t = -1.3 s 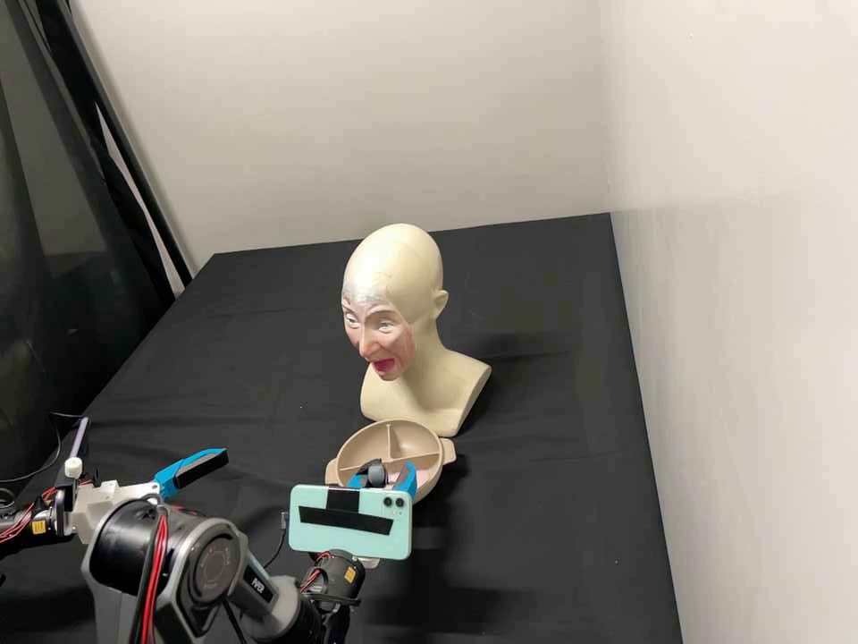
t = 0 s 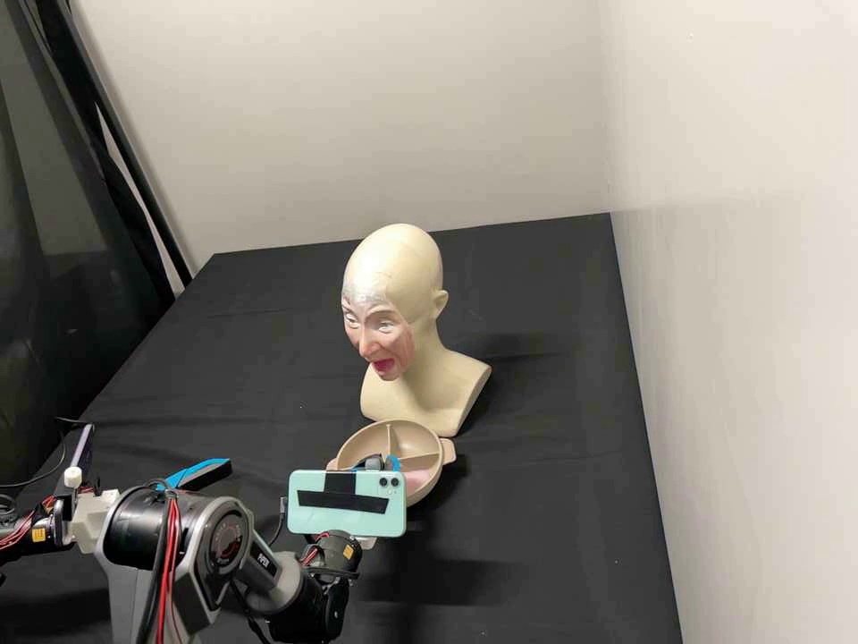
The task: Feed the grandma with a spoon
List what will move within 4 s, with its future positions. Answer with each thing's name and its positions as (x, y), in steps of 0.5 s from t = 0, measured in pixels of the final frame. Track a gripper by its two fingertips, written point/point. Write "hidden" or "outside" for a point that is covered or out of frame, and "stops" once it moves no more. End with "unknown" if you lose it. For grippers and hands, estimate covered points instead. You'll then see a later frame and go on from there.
gray spoon with black tape: (374, 468) (367, 475) (366, 470) (373, 463) (380, 451) (376, 420) (370, 394) (369, 382) (368, 369)
right gripper: (363, 462)/(391, 457) (358, 468)/(386, 465) (357, 463)/(385, 460) (362, 457)/(391, 454) (369, 445)/(398, 441) (366, 413)/(394, 409) (361, 386)/(389, 382) (360, 374)/(388, 370) (359, 363)/(388, 359)

